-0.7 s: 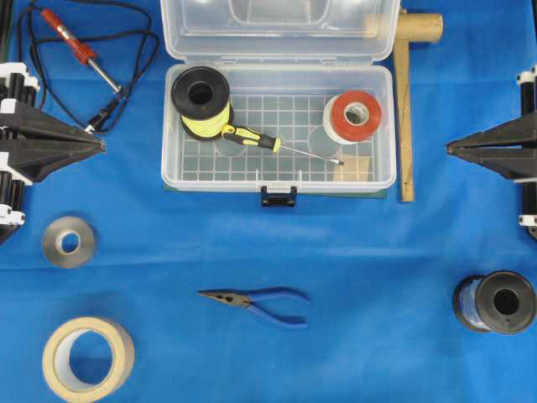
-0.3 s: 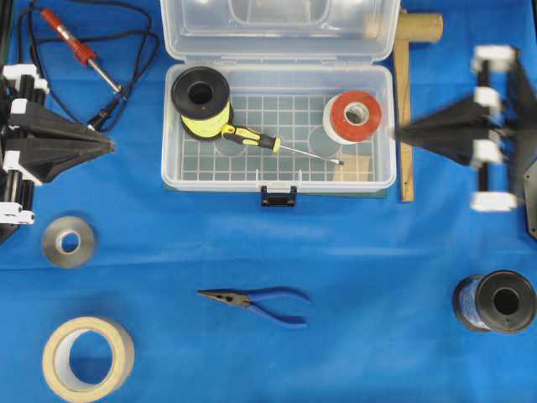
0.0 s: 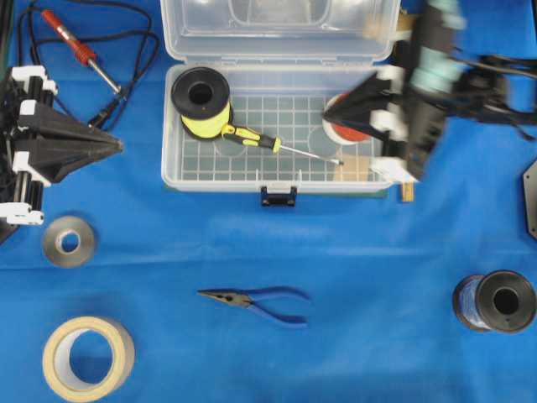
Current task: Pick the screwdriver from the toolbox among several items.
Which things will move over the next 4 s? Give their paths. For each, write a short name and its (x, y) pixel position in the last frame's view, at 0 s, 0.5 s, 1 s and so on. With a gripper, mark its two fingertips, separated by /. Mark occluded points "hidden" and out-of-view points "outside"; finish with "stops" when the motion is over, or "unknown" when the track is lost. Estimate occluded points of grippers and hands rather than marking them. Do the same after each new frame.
yellow and black screwdriver: (282, 145) (282, 147) (281, 148) (281, 149) (302, 141) (296, 197) (275, 265) stops
robot's left gripper: (115, 145)/(114, 151) (119, 144)/(118, 149) (117, 143)/(116, 148) (116, 142)/(115, 148) (115, 142)/(114, 147) (115, 141)/(114, 147) (115, 129)/(115, 134) stops
robot's right gripper: (329, 119)/(330, 112) (262, 143)/(284, 104) (243, 153)/(265, 118) (252, 148)/(261, 134) (264, 136)/(274, 120) (261, 204)/(269, 184) (240, 277)/(244, 258) (236, 289)/(247, 244) (283, 257)/(291, 204)

